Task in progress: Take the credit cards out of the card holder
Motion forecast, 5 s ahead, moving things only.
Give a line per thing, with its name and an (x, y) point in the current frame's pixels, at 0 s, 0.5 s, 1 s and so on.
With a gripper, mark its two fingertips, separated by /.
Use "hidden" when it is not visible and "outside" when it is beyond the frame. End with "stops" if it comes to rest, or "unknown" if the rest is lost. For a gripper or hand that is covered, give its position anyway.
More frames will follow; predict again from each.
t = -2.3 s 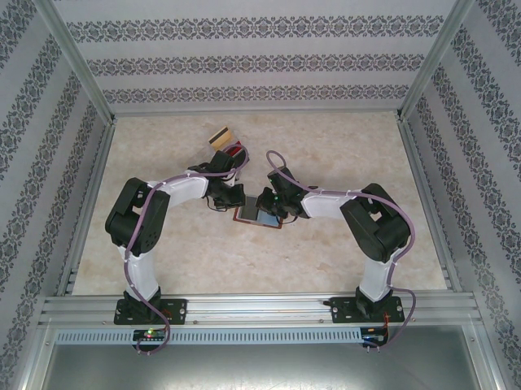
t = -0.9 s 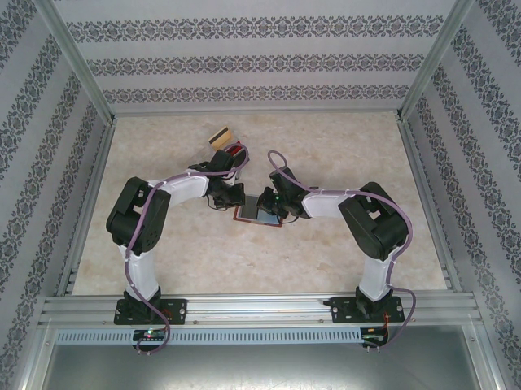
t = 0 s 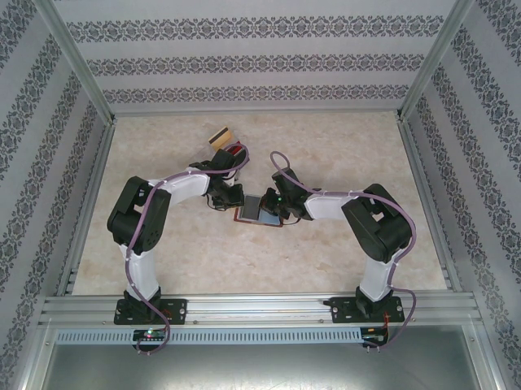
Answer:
black card: (252, 208) (252, 208) (253, 208) (253, 207) (252, 207) (253, 207) (256, 208) (256, 208) (257, 206) (262, 198) (267, 191)
robot's right gripper: (262, 205)/(263, 206) (262, 206)/(263, 206) (265, 205)/(266, 205) (261, 206)/(263, 208) (259, 204)/(260, 206) (260, 204)/(260, 204) (266, 206)/(267, 206) (265, 205)/(267, 207) (263, 205)/(266, 207) (264, 206)/(264, 206) (277, 197)/(277, 197)

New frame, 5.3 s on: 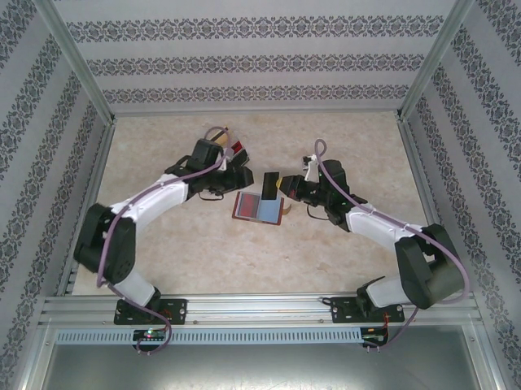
black card: (269, 186) (258, 163) (256, 160) (247, 169) (244, 166) (241, 163) (239, 162) (238, 163) (237, 162) (236, 160) (234, 158)
robot's left gripper: (236, 187)/(252, 181) (240, 181)/(254, 171) (253, 170)/(255, 166) (243, 175)/(243, 174) (229, 168)/(229, 169) (237, 160)/(237, 160) (238, 162)/(238, 162) (233, 162)/(233, 162) (232, 164)/(233, 164) (231, 161)/(234, 164) (226, 147)/(236, 154)
robot's right gripper: (277, 184)/(278, 184) (267, 161)/(267, 161) (265, 159)/(265, 159) (266, 165)/(272, 171) (285, 175)/(296, 183) (289, 180)/(306, 187) (288, 180)/(305, 188) (285, 179)/(302, 186) (282, 178)/(300, 186) (282, 178)/(299, 186) (277, 179)/(295, 186)

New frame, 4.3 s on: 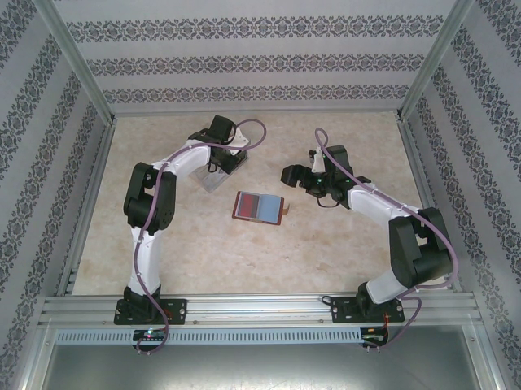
robot's left gripper: (233, 163)/(233, 163) (228, 156)/(236, 162) (199, 139)/(223, 148) (174, 175)/(203, 174) (185, 192)/(211, 187) (211, 201)/(224, 196) (236, 206)/(242, 204) (240, 210)/(245, 207) (243, 210)/(247, 208) (245, 208)/(245, 208) (244, 207)/(250, 205)
robot's right gripper: (282, 177)/(299, 185) (281, 177)/(298, 185) (264, 185)/(284, 188) (253, 205)/(269, 205) (255, 207)/(266, 206) (260, 208)/(268, 207) (259, 208)/(268, 207) (259, 208)/(268, 207) (260, 208)/(268, 207) (259, 208)/(268, 207) (265, 190)/(278, 192)

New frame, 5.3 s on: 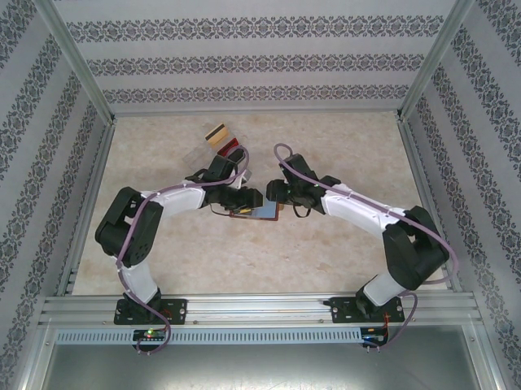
red VIP card: hidden (263, 206) (263, 206) (263, 206) (262, 205) (262, 205) (260, 204) (258, 203) (255, 201) (246, 196) (246, 171)
robot's left gripper: (254, 208)/(263, 205) (250, 198)/(259, 195) (246, 198)/(254, 195) (249, 203)/(255, 201) (251, 205)/(256, 203) (253, 207)/(258, 205) (256, 206)/(260, 204) (257, 206)/(258, 206) (248, 203)/(248, 203) (240, 197)/(241, 197) (238, 174)/(239, 174)
robot's right gripper: (271, 192)/(284, 194) (277, 189)/(287, 191) (266, 203)/(274, 203) (266, 205)/(273, 206) (266, 206)/(272, 206) (267, 206)/(272, 206) (268, 205)/(273, 206) (269, 205)/(274, 206) (269, 204)/(274, 205) (258, 184)/(272, 187) (253, 170)/(263, 176)

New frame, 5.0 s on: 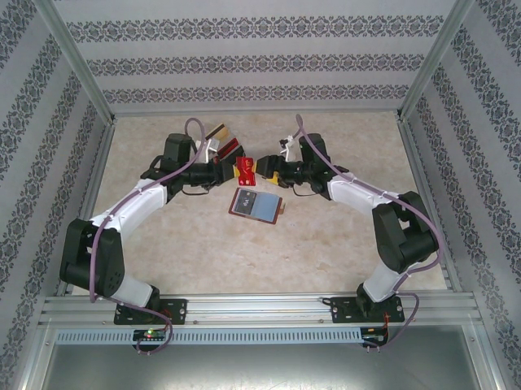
red VIP card: (246, 171) (250, 159) (246, 152) (244, 145) (236, 142) (231, 143) (229, 147) stops
robot's left gripper: (239, 174)/(239, 174) (242, 163)/(242, 163) (242, 158)/(243, 154) (243, 153)/(243, 153) (232, 143)/(233, 143) (227, 146)/(228, 146) (226, 146)/(226, 147) (222, 147)/(222, 147) (220, 148)/(224, 152) (211, 136)/(224, 143) (179, 164)/(207, 164)
robot's right gripper: (253, 170)/(263, 176) (251, 156)/(253, 159) (249, 149)/(249, 149) (247, 144)/(248, 146) (265, 158)/(277, 171) (284, 165)/(302, 175) (284, 167)/(303, 177) (284, 167)/(303, 177) (283, 168)/(301, 178) (275, 177)/(293, 184) (247, 198)/(265, 198)

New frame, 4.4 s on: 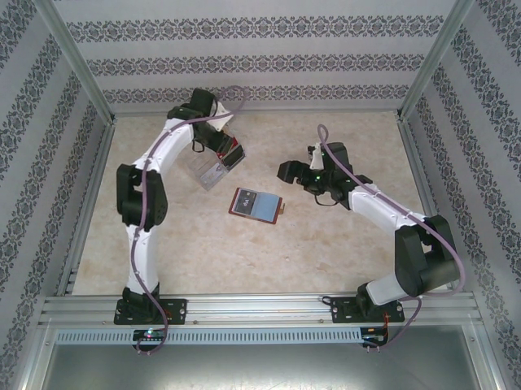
brown card holder: (256, 206) (256, 206) (256, 206) (259, 207) (270, 211) stops
black VIP card: (245, 202) (245, 202) (245, 202) (248, 204) (259, 210) stops
robot's left gripper: (217, 141)/(227, 147) (182, 151)/(211, 153) (174, 180)/(202, 177) (175, 182)/(203, 178) (198, 191)/(221, 184) (238, 203)/(251, 197) (249, 203)/(253, 201) (250, 206)/(252, 205) stops
robot's right gripper: (279, 173)/(296, 181) (251, 192)/(270, 193) (242, 201)/(256, 203) (243, 206)/(258, 207) (255, 204)/(267, 206) (265, 204)/(271, 207) stops

